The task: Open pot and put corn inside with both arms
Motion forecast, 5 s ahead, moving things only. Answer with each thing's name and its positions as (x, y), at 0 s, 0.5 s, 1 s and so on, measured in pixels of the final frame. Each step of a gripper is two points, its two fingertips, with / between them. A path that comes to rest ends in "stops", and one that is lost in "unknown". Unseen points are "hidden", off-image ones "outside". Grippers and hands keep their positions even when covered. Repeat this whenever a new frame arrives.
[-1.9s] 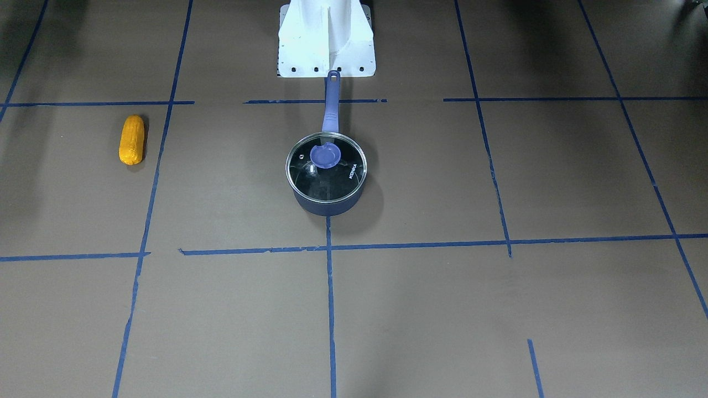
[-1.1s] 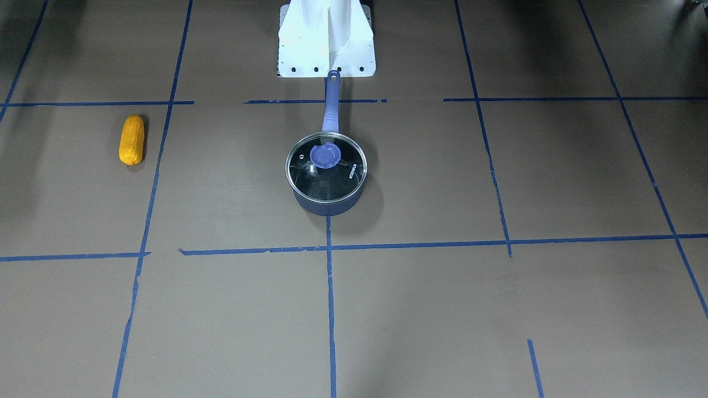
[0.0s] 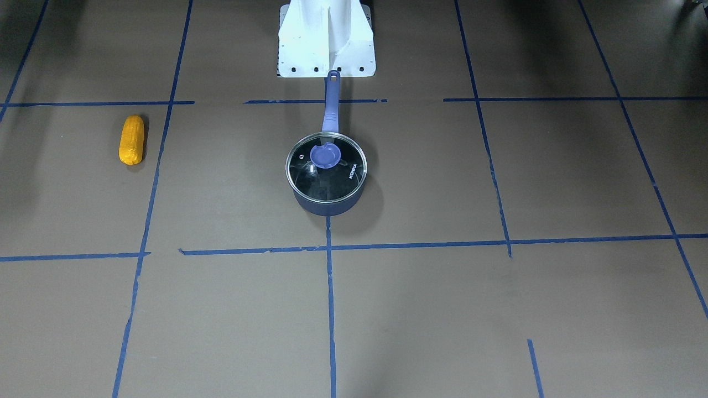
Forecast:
glass lid with blue knob: (326, 167) (326, 167) (326, 167) (326, 167) (326, 167) (326, 167) (329, 165) (334, 160) (366, 158) (423, 156) (450, 159)
robot's left gripper: outside outside/(676, 102) (548, 116)/(505, 112) (396, 135)/(354, 139) (353, 151)/(311, 159) (344, 154)/(304, 165) (348, 155)/(311, 166) (341, 151)/(312, 157) (398, 138)/(368, 140) (452, 141)/(424, 141) (467, 153)/(441, 155)

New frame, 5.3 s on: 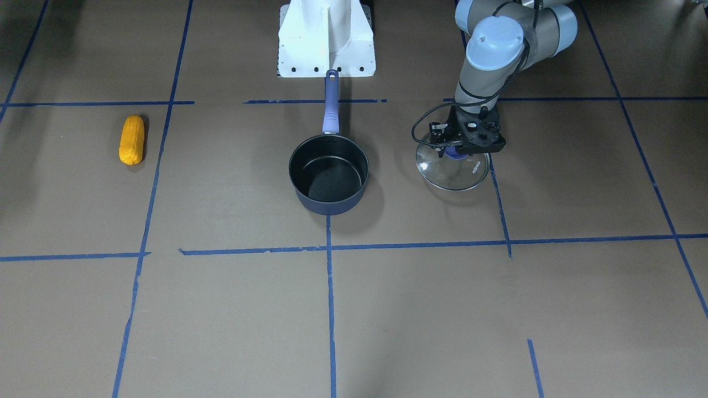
yellow corn cob: (132, 139) (132, 139) (132, 139) (132, 139) (132, 139) (159, 141) (191, 142) (223, 143) (285, 155) (311, 165) (318, 173)
robot's left gripper: (469, 157)/(443, 159) (472, 160)/(439, 162) (495, 143)/(456, 143) (545, 125)/(503, 122) (553, 123)/(511, 120) (556, 122)/(514, 119) (613, 123)/(568, 118) (688, 123)/(642, 115) (707, 121)/(661, 114) stops
robot's right gripper: outside outside (55, 145)/(20, 149) (133, 136)/(97, 137) (153, 138)/(118, 138) (164, 143)/(133, 143) (163, 142)/(149, 142) (227, 143)/(212, 144) (312, 155)/(295, 153) (337, 162)/(321, 160) (341, 165)/(323, 163)

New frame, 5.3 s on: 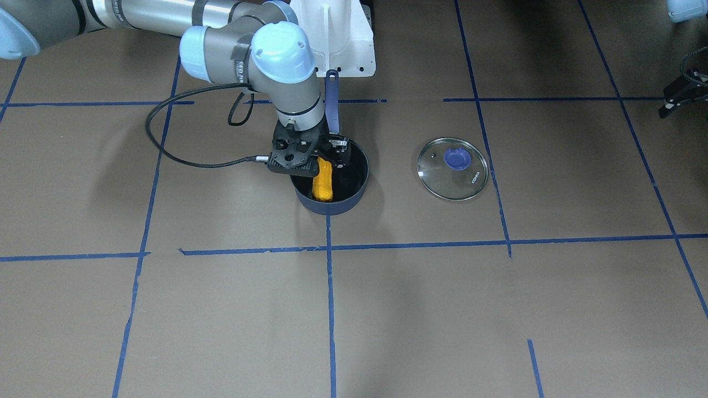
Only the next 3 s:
robot's left gripper: (707, 121)/(663, 114) outside/(663, 113) outside/(684, 111) outside/(707, 106) stops
robot's right gripper: (339, 169)/(309, 165) (224, 161)/(183, 160) (34, 144)/outside outside outside stops

